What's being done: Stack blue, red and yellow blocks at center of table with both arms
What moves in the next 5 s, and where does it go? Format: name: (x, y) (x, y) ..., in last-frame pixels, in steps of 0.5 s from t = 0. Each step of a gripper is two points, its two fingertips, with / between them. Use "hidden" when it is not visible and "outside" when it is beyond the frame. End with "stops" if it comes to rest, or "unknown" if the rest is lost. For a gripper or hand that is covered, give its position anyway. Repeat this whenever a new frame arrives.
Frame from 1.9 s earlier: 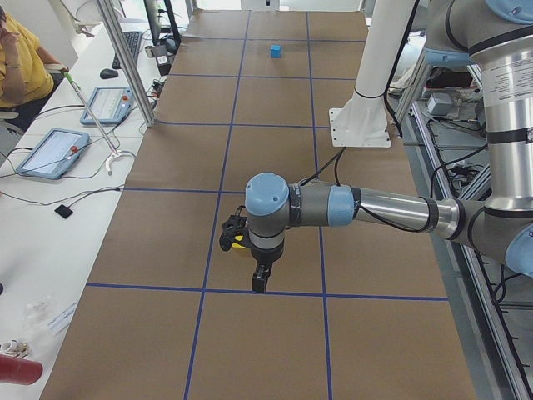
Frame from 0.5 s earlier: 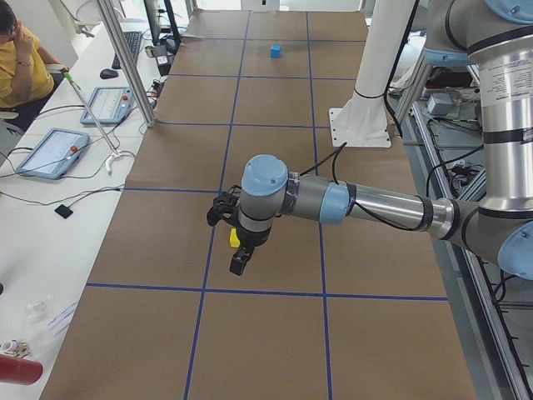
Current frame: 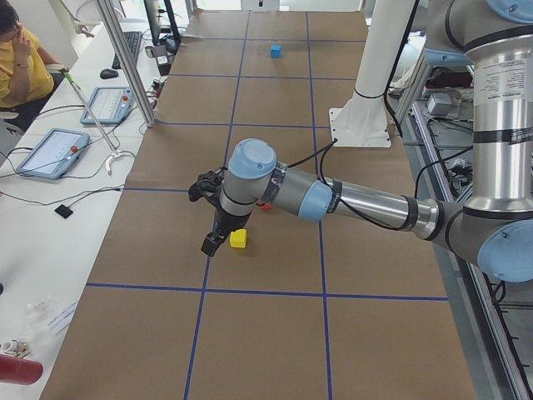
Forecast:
blue block: (276, 52) (276, 52) (276, 52) (275, 52) (273, 53) (271, 55) (260, 63) (252, 80) (252, 102) (252, 122) (252, 122)
robot's right gripper: (260, 10)/(256, 4) (260, 27)/(261, 21) (267, 46)/(269, 39) (273, 53)/(274, 45) (275, 57)/(276, 49) (273, 60)/(273, 55) (254, 74)/(252, 69) (245, 100)/(245, 94) (250, 124)/(250, 118) (253, 129)/(253, 122) (247, 121)/(248, 110)

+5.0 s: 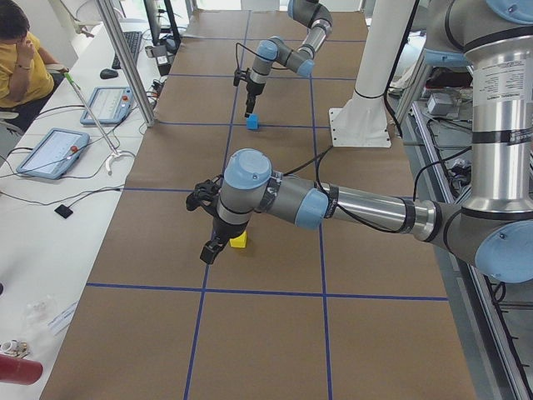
red block: hidden hidden (266, 200) (266, 200) (266, 199) (265, 197) (265, 194) (260, 171) (251, 130) (248, 113) (250, 111)
robot's left gripper: (209, 261)/(230, 239) (204, 246)/(225, 225) (219, 211)/(230, 189) (244, 201)/(249, 181) (258, 203)/(262, 185) (260, 208)/(264, 191) (262, 205)/(265, 194) (256, 178)/(260, 170) (247, 133)/(250, 126) (245, 112)/(247, 106) (248, 116)/(250, 109)
robot's right gripper: (248, 122)/(248, 111) (223, 82)/(225, 72) (214, 33)/(212, 25) (229, 10)/(223, 3) (232, 8)/(226, 2) (232, 8)/(226, 1) (231, 8)/(226, 1) (232, 9)/(227, 2) (236, 11)/(232, 4) stops

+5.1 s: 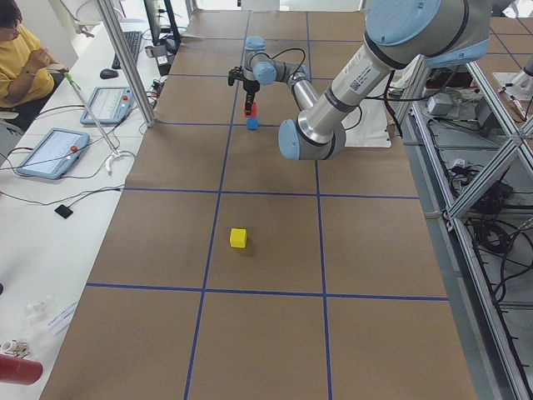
robot's left gripper: (248, 116)/(250, 110) (249, 118)/(251, 111) (250, 118)/(251, 111) (250, 118)/(251, 111) (250, 119)/(251, 113) (250, 119)/(251, 112) (250, 120)/(252, 109) (246, 115)/(250, 102) (229, 144)/(239, 130) (223, 204)/(235, 187) (224, 243)/(233, 222)

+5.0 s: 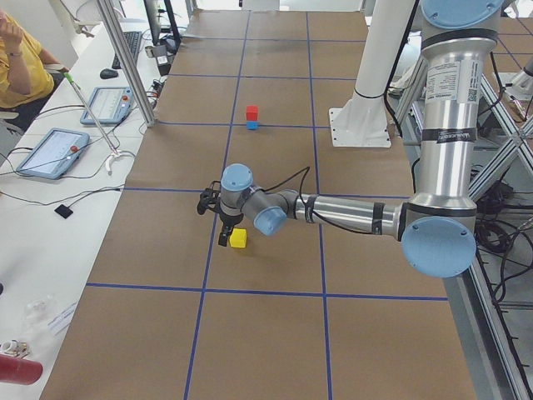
yellow block: (238, 238) (238, 238) (238, 236) (239, 231) (241, 207) (246, 165) (250, 122) (252, 102) stops
robot's left gripper: (224, 243)/(233, 222) (227, 246)/(233, 225) (233, 247)/(239, 227) (235, 242)/(239, 231) (229, 199)/(233, 189) (237, 137)/(240, 129) (249, 113)/(250, 106) stops

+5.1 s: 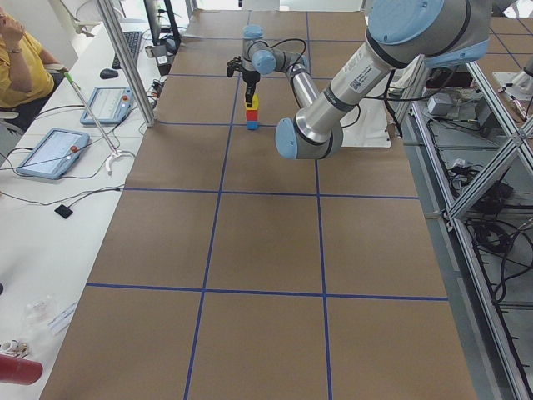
robot's left gripper: (250, 109)/(252, 102) (249, 110)/(251, 103) (249, 110)/(251, 102) (247, 110)/(250, 98) (236, 114)/(241, 101) (211, 150)/(225, 136) (206, 232)/(223, 211) (232, 289)/(241, 261) (245, 305)/(251, 275) (242, 310)/(248, 280) (242, 311)/(248, 281)
robot's right gripper: (240, 11)/(237, 4) (240, 11)/(237, 4) (240, 11)/(237, 4) (239, 11)/(237, 4) (242, 11)/(239, 4) (251, 10)/(249, 2) (255, 4)/outside (255, 4)/outside (257, 6)/outside (260, 7)/outside (260, 8)/(259, 2)

